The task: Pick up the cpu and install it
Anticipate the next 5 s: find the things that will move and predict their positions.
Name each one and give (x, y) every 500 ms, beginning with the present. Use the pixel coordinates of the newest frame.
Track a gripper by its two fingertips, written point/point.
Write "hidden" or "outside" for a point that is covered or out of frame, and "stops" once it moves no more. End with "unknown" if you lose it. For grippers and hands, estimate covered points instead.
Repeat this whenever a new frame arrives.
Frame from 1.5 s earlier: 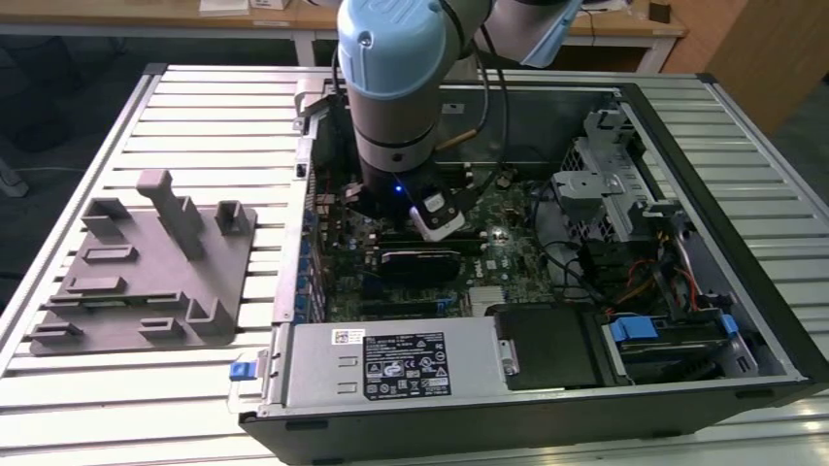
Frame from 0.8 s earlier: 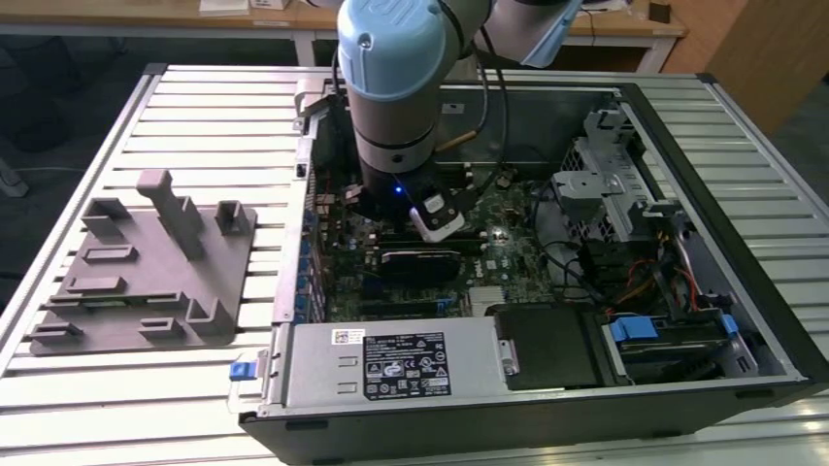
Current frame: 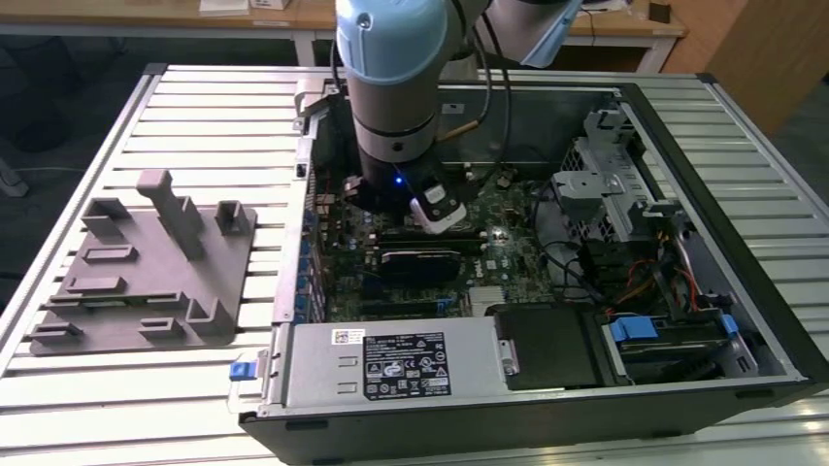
gripper: (401, 223)/(401, 223) (401, 221)/(401, 221) (406, 221)/(405, 221) (415, 221)/(414, 221) (422, 221)/(421, 221) (426, 217)/(426, 217) (433, 215)/(432, 215) (435, 212)/(434, 212) (435, 209)/(434, 209) (435, 205)/(435, 205) (436, 199)/(435, 199)

